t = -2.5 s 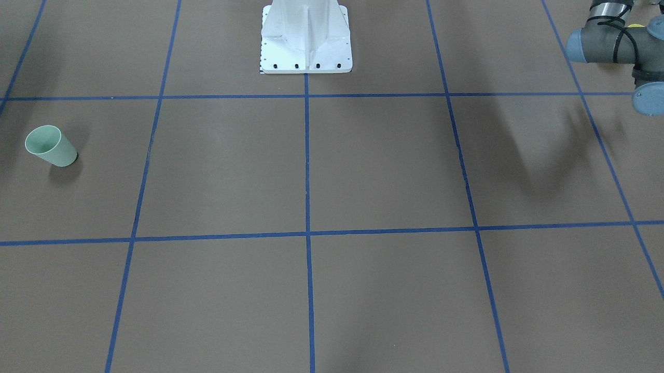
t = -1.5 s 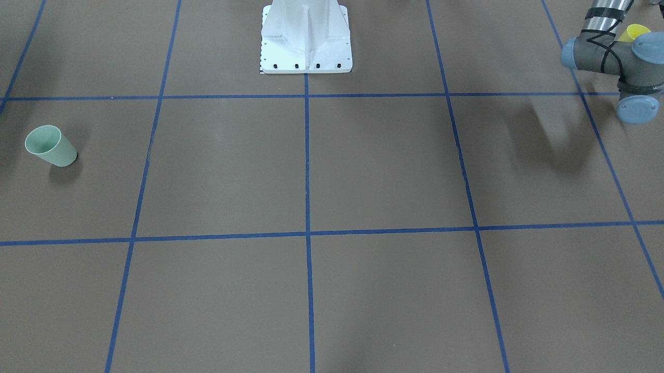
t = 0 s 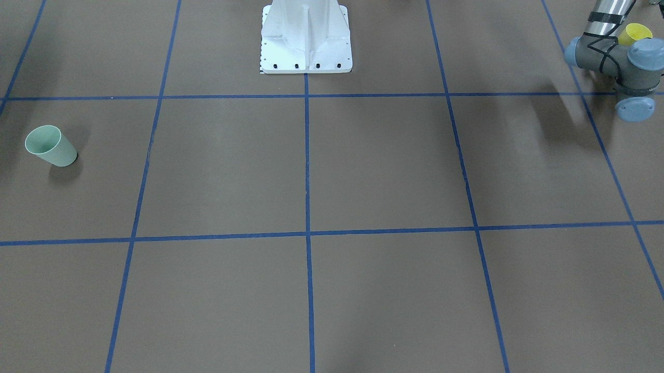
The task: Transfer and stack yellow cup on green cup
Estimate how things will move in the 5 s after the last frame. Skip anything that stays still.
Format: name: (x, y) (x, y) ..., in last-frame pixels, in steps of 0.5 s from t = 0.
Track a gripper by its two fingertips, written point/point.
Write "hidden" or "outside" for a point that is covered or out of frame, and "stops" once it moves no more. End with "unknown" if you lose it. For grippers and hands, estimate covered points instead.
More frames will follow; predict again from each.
yellow cup: (631, 42) (632, 42) (633, 41) (638, 35) (646, 26) hidden hidden hidden hidden hidden hidden

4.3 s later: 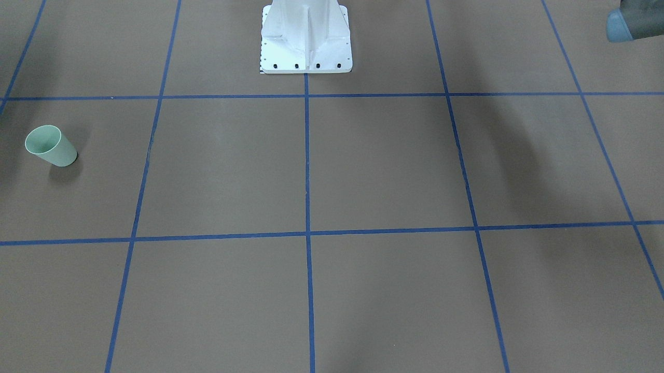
yellow cup: hidden hidden (581, 191) (505, 175) (397, 151) (343, 136) (310, 128) (300, 123) (296, 118) stops
robot's left gripper: outside outside outside (534, 206)/(493, 183) (398, 165)/(373, 140) (346, 146)/(331, 122) (322, 151)/(309, 126) (312, 142)/(300, 118) (309, 137)/(297, 113) stops
robot's right gripper: outside outside outside outside outside (95, 184)/(57, 206) (192, 164)/(151, 182) (264, 135)/(223, 153) (298, 122)/(257, 138) (308, 121)/(268, 136) (311, 122)/(273, 135)

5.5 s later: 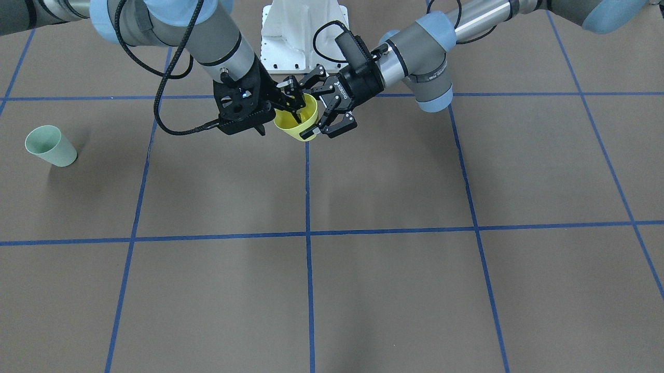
yellow cup: (298, 117) (299, 118) (296, 121) (291, 126) (237, 154) (165, 190) (135, 190) (107, 185) (81, 171) (55, 154) (28, 136)
robot's left gripper: (310, 136)/(298, 111) (311, 137)/(299, 112) (317, 140)/(301, 106) (321, 144)/(304, 109) (325, 148)/(307, 114) (396, 195)/(368, 164) (536, 255)/(491, 227) outside/(624, 227) outside outside outside
robot's right gripper: (310, 124)/(276, 137) (302, 129)/(294, 133) (298, 133)/(296, 133) (293, 136)/(291, 136) (243, 166)/(241, 166) (156, 197)/(154, 197) (123, 203)/(121, 203) (102, 194)/(100, 194) (80, 179)/(78, 180) (50, 157)/(48, 158) (34, 143)/(32, 144)

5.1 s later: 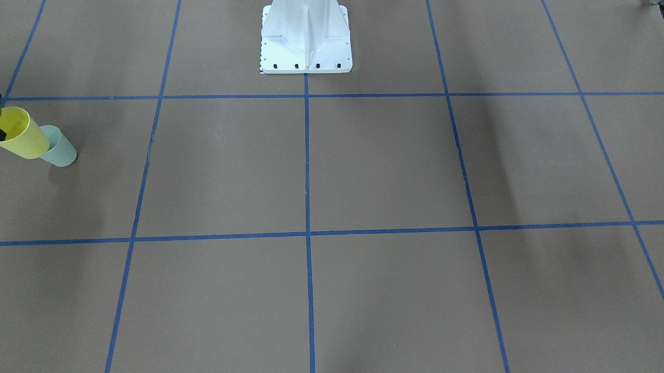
yellow cup: (23, 133) (25, 130) (26, 127) (28, 127) (33, 130) (40, 137) (45, 141) stops
robot's right gripper: (33, 144)/(31, 144) (41, 139)/(39, 140) (43, 136)/(41, 136) (47, 138)/(45, 139) (51, 139)/(49, 139) (52, 140)/(51, 141) (61, 137)/(39, 143) (61, 133)/(26, 141) (27, 136)/outside outside outside

